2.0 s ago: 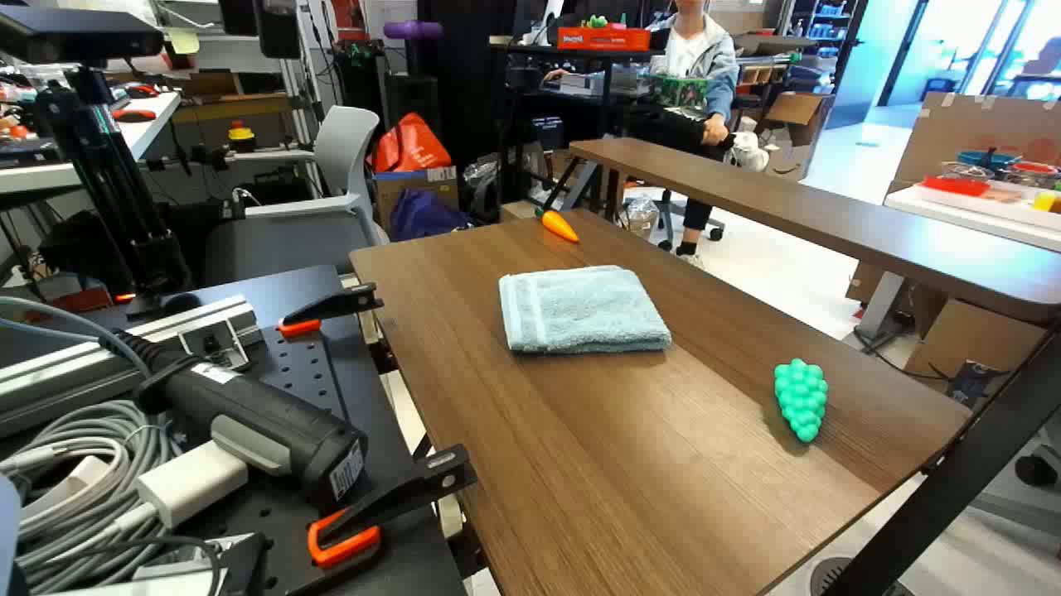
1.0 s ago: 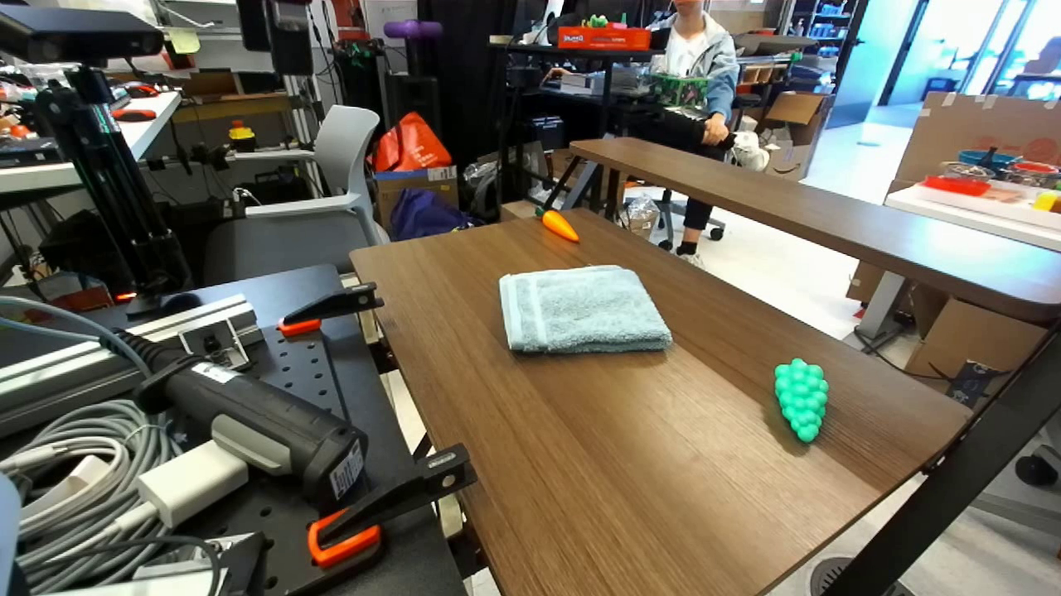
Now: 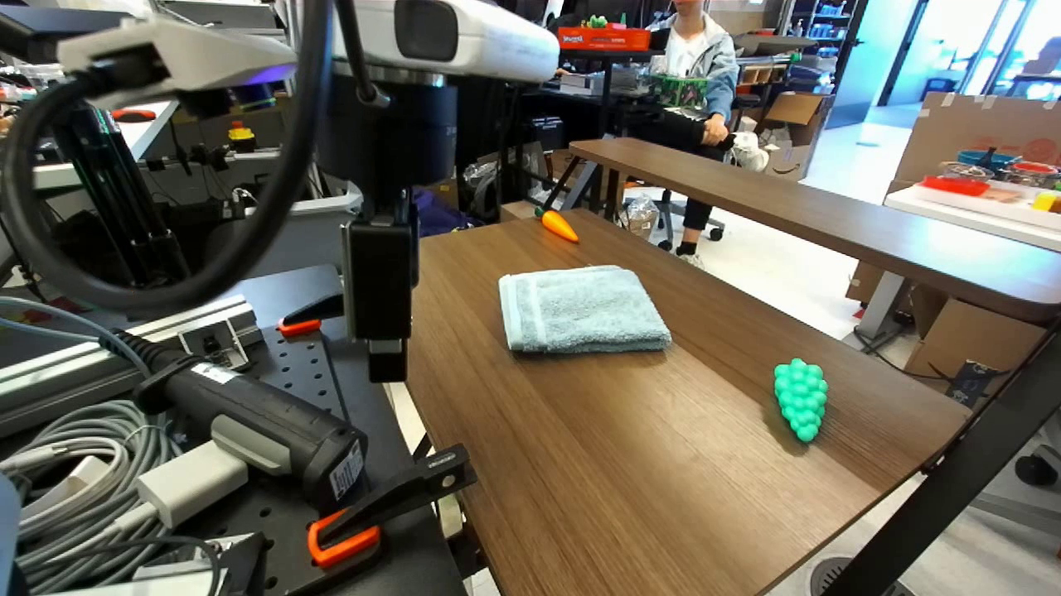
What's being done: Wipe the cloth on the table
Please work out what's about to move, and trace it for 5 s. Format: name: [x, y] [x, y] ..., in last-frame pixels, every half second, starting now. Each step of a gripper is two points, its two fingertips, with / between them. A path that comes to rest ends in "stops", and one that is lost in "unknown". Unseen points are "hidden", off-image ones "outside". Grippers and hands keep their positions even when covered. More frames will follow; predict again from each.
gripper: [389, 374]/[394, 309] [430, 377]/[435, 311] [554, 410]/[551, 338] [560, 417]/[556, 345] [598, 426]/[588, 355] [669, 380]/[644, 324] [669, 379]/[644, 323] [669, 379]/[644, 323] [671, 375]/[641, 321] [628, 257]/[593, 220] [597, 305]/[571, 267]

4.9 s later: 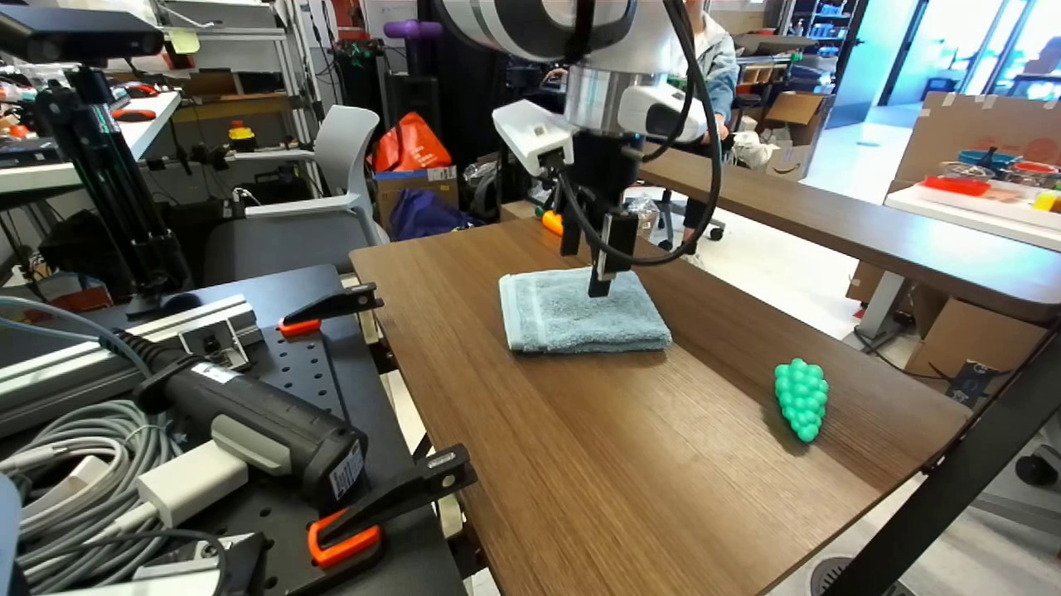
light blue folded cloth: [582, 310] [603, 307] [623, 305] [649, 303] [671, 301] [606, 283] [514, 270] [458, 286] [449, 300] [462, 305] [462, 305]
gripper: [597, 295]/[570, 258] [603, 331]/[578, 291] [629, 338]/[604, 297] [657, 336]/[637, 297] [702, 348]/[681, 307] [614, 306]/[589, 270] [535, 295]/[508, 260] [457, 312]/[422, 275] [467, 312]/[428, 275] [551, 351]/[510, 303] [542, 311]/[500, 269]

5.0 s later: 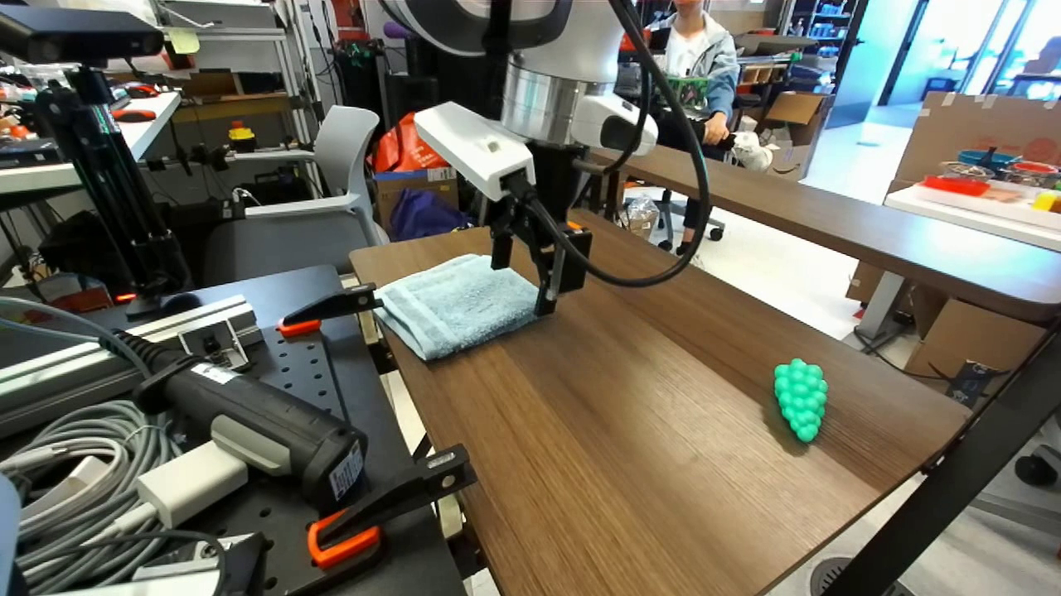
light blue folded cloth: [462, 305] [462, 305] [466, 305] [470, 306] [487, 317] [540, 358] [545, 363] [566, 358] [640, 431] [667, 494] [638, 488]
gripper: [542, 311]/[500, 269] [487, 320]/[448, 280] [470, 335]/[431, 295] [471, 335]/[432, 295] [510, 345]/[472, 304] [556, 407]/[518, 353] [558, 410]/[520, 355] [572, 408]/[538, 354] [635, 471]/[600, 404] outside/[622, 515] [648, 582]/[587, 490]

